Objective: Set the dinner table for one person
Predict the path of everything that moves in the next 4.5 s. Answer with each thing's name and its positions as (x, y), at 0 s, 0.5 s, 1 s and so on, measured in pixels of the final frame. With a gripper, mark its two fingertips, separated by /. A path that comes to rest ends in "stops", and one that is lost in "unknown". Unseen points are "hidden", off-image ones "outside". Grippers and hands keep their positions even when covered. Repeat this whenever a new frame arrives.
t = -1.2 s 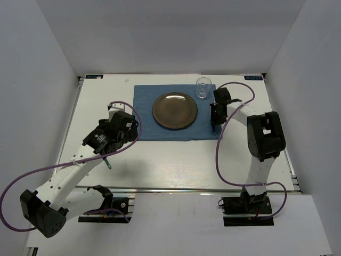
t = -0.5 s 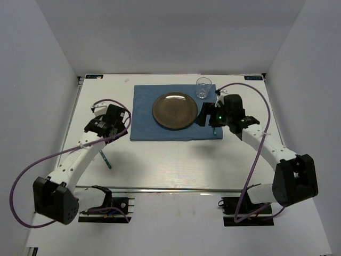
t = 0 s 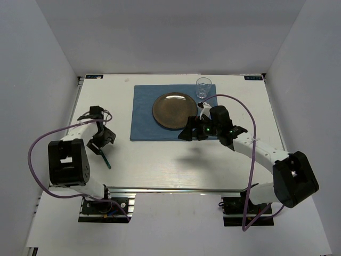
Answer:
green-handled fork: (102, 153) (110, 140) (119, 124) (131, 112) (140, 113) (137, 118) stops
robot's left gripper: (101, 154)/(111, 144) (105, 157)/(109, 152) (113, 134)/(113, 134) (134, 120)/(134, 120) (140, 120)/(140, 119) (137, 123)/(138, 123) (134, 124)/(139, 124) (125, 117)/(142, 115) (97, 110)/(117, 104) (77, 131)/(98, 123)
robot's right gripper: (179, 136)/(189, 135) (178, 136)/(189, 134) (180, 133)/(191, 131) (183, 135)/(195, 133) (187, 138)/(199, 135) (187, 138)/(200, 135) (187, 138)/(200, 136) (198, 134)/(213, 132) (226, 120)/(246, 120) (250, 125)/(273, 126)

